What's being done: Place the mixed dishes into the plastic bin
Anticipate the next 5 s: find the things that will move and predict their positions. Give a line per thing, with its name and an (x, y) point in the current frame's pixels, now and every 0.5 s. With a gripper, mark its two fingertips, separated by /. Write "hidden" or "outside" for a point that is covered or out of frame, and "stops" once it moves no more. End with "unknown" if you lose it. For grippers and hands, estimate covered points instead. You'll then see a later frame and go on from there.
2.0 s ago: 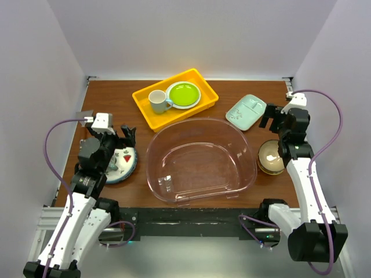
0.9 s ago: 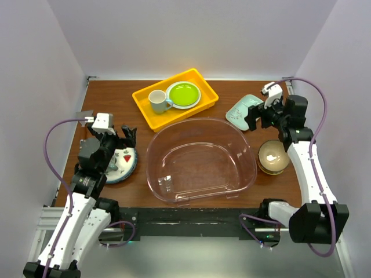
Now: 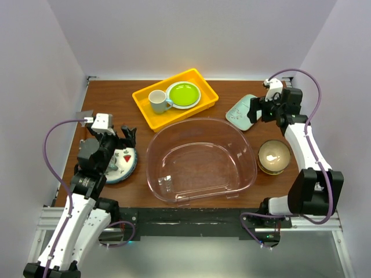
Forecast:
mint green divided dish: (246, 112) (246, 112) (246, 112) (246, 112) (245, 113) (244, 114) (244, 114) (249, 104) (251, 90) (237, 98) (214, 117)
robot's right gripper: (248, 115)/(267, 110) (253, 115)/(270, 114) (253, 114)/(269, 116) (252, 112)/(268, 115) (255, 114)/(268, 121) (254, 114)/(260, 119) (254, 117)/(255, 117) (262, 104)/(262, 104) (264, 90)/(264, 90) (247, 91)/(247, 91) (222, 107)/(223, 107)

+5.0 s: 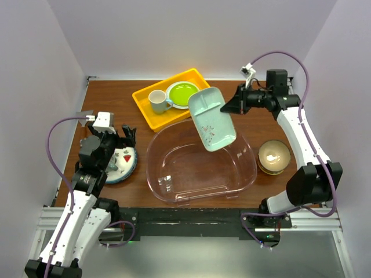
mint green divided dish: (212, 119) (198, 149) (197, 171) (198, 176) (199, 181) stops
robot's left gripper: (113, 126)/(135, 128) (113, 126)/(135, 128) (113, 126)/(135, 128) (113, 126)/(135, 128) (113, 126)/(135, 128) (113, 126)/(135, 128) (114, 126)/(135, 128) (111, 124)/(133, 125) (106, 129)/(128, 127) (100, 138)/(122, 133) (96, 146)/(116, 136)
robot's right gripper: (221, 109)/(221, 109) (202, 134)/(202, 134) (194, 158)/(193, 157) (193, 169)/(193, 168) (194, 176)/(192, 166) (197, 168)/(194, 153) (215, 150)/(216, 132) (228, 137)/(238, 120) (229, 135)/(240, 118) stops

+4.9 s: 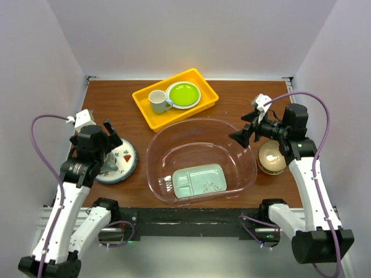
teal ceramic mug: (106, 163) (106, 163) (105, 164) (104, 162) (103, 153) (105, 139) (119, 131) (131, 125) (141, 122) (154, 127) (169, 135)
robot's left gripper: (95, 145)/(116, 135) (101, 153)/(114, 146) (105, 152)/(110, 149) (107, 151)/(108, 151) (105, 143)/(106, 142) (109, 128)/(110, 128) (125, 126)/(126, 125) (137, 120)/(138, 120) (146, 120)/(146, 120) (160, 127)/(161, 127) (175, 136)/(176, 136)

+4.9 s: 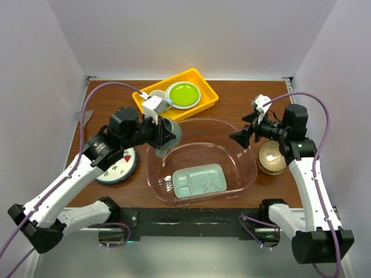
teal ceramic mug: (168, 134) (184, 143) (196, 149) hidden (203, 150) stops
robot's left gripper: (174, 135)/(175, 136) (191, 144)/(192, 145) (207, 152)/(208, 153) (209, 152)/(209, 153) (209, 156)/(209, 157) (209, 157)/(209, 160) (211, 143)/(214, 157) (203, 127)/(212, 147) (185, 118)/(199, 139) (168, 117)/(186, 135) (154, 121)/(175, 134)

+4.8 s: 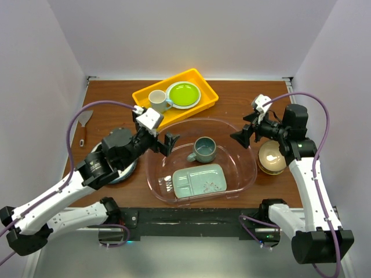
white watermelon-pattern plate: (113, 159) (113, 159) (113, 159) (113, 159) (113, 159) (113, 159) (113, 159) (113, 159) (113, 159) (114, 158) (117, 152)
robot's left gripper: (159, 120)/(179, 135) (149, 123)/(171, 134) (141, 124)/(164, 132) (132, 123)/(156, 127) (123, 122)/(147, 122) (115, 128)/(137, 122) (123, 146)/(140, 140) (127, 152)/(135, 149) (132, 147)/(132, 147) (132, 144)/(132, 144) (130, 134)/(130, 134)

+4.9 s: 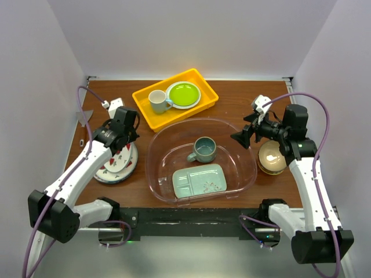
white watermelon-pattern plate: (117, 152) (121, 145) (121, 141) (122, 133) (124, 127) (125, 127) (127, 127) (128, 126) (129, 125) (141, 114) (161, 107)
robot's left gripper: (130, 135)/(131, 135) (128, 128)/(129, 128) (127, 124)/(127, 124) (126, 115)/(127, 115) (126, 112)/(127, 112) (126, 110)/(127, 110) (127, 109)/(127, 109) (127, 108)/(128, 108) (126, 110)/(126, 109) (120, 112)/(129, 96) (112, 93)/(131, 90)
robot's right gripper: (231, 135)/(243, 118) (231, 135)/(243, 119) (231, 135)/(243, 119) (221, 139)/(230, 122) (185, 143)/(188, 121) (160, 151)/(164, 127) (135, 149)/(145, 127) (129, 135)/(147, 119) (137, 129)/(141, 126) (140, 125)/(141, 124) (175, 97)/(177, 96)

